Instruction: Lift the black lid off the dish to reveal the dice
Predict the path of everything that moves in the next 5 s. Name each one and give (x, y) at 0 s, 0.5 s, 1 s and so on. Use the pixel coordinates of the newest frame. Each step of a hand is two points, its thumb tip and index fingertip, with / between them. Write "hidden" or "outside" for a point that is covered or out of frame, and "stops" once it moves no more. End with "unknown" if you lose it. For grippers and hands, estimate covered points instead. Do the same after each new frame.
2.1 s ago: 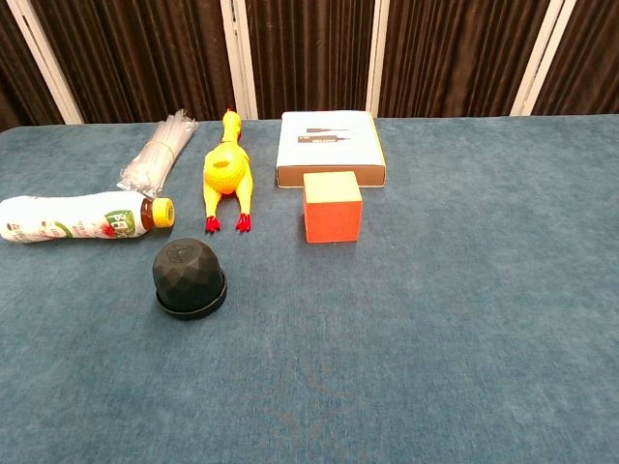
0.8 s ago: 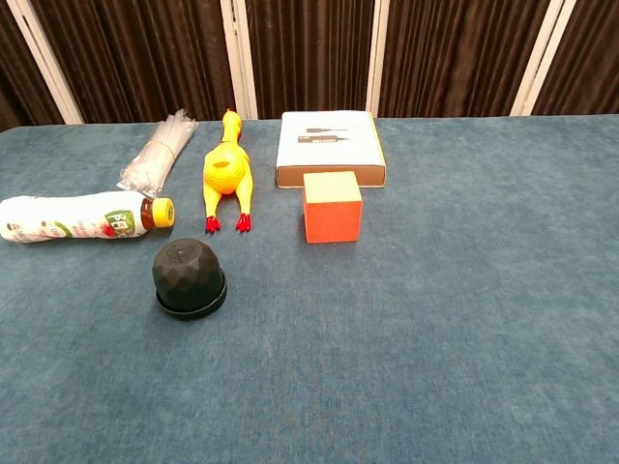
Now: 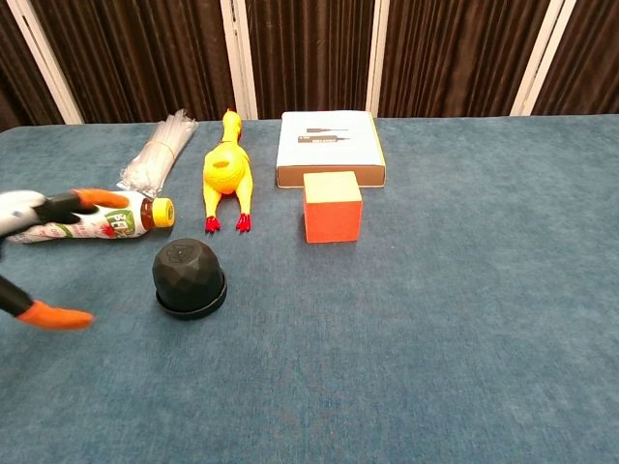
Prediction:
black faceted lid: (189, 276) (189, 276) (189, 276) (189, 276) (189, 276) (189, 276) (189, 276) (189, 275) (193, 274) (188, 255) (176, 190)
black round dish: (192, 291) (192, 291) (192, 291) (192, 291) (192, 291) (192, 291) (192, 291) (192, 290) (197, 288) (193, 271) (185, 210)
robot hand with orange fingertips: (91, 318)/(128, 202) (136, 312)/(153, 213) (152, 316)/(162, 227) (180, 323)/(187, 230) (190, 326)/(196, 231) (185, 332)/(192, 234) (182, 334)/(189, 235) (190, 321)/(191, 229) (199, 316)/(200, 230) (196, 297)/(198, 216) (186, 234)/(174, 155)

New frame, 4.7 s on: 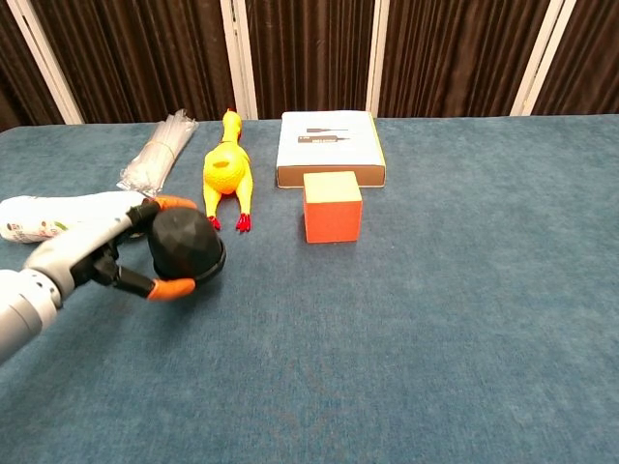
black faceted lid: (185, 243) (170, 156) (192, 109) (117, 83) (168, 78) (226, 58) (201, 61) (163, 80) (158, 118) (121, 78) (132, 57)
black round dish: (191, 259) (182, 177) (204, 133) (131, 107) (182, 102) (237, 83) (212, 87) (174, 106) (169, 142) (133, 103) (144, 83)
robot hand with orange fingertips: (193, 284)/(195, 206) (182, 200)/(161, 121) (201, 154)/(183, 73) (125, 128)/(103, 47) (181, 124)/(156, 42) (235, 104)/(213, 22) (205, 106)/(188, 24) (168, 126)/(151, 39) (161, 163)/(149, 79) (127, 125)/(109, 47) (138, 104)/(117, 25)

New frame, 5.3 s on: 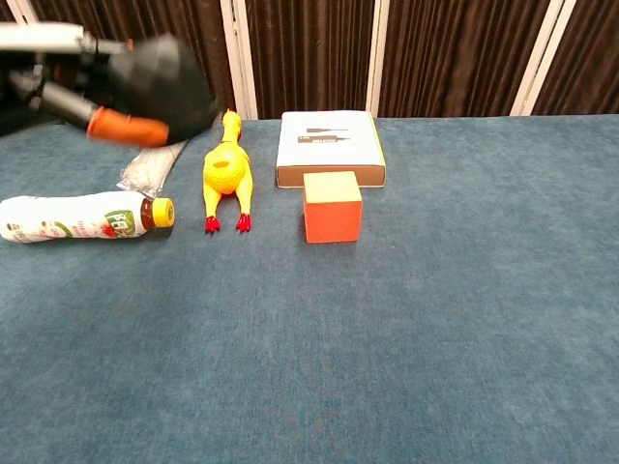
black faceted lid: (162, 87) (161, 121) (170, 152) (171, 230) (168, 146) (161, 235) (180, 269) stops
black round dish: (174, 112) (173, 144) (182, 175) (180, 248) (179, 169) (166, 252) (182, 285) stops
robot hand with orange fingertips: (166, 132)/(149, 50) (163, 166)/(148, 87) (169, 196)/(161, 115) (166, 275)/(172, 189) (170, 194)/(158, 109) (160, 276)/(163, 200) (178, 310)/(188, 232) (170, 300)/(190, 220) (166, 280)/(184, 197) (179, 295)/(199, 209) (178, 289)/(196, 207)

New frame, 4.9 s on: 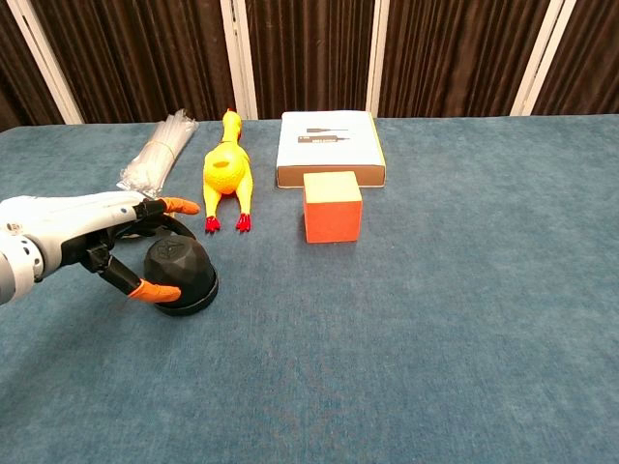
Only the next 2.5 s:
black faceted lid: (181, 272) (179, 253) (207, 216) (264, 237) (263, 269) (263, 276)
robot hand with orange fingertips: (179, 293)/(198, 209) (178, 266)/(192, 192) (207, 229)/(218, 154) (266, 252)/(278, 175) (267, 298)/(283, 205) (219, 228)/(244, 128)

